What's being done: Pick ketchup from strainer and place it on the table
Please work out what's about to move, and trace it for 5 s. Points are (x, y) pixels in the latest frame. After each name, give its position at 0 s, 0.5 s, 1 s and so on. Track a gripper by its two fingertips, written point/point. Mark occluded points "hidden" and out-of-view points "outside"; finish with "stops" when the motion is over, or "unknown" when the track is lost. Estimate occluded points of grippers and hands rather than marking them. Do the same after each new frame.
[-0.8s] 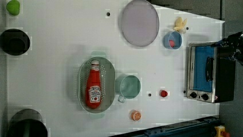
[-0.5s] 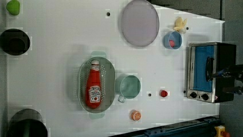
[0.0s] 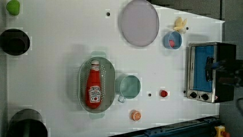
red ketchup bottle: (93, 86) (93, 86) (93, 86) (93, 86) (93, 86) (92, 84) (94, 84) (100, 84) (123, 71) (155, 52) (186, 36)
black robot gripper: (206, 67)/(219, 81) (137, 88)/(157, 90) (106, 96)/(123, 99) (96, 95)/(112, 97) (88, 94)/(102, 95) (83, 92)/(98, 92) (87, 91)/(98, 92) (91, 91)/(104, 93) (114, 78)/(126, 81) (146, 57)/(157, 62) (178, 40)/(187, 46)

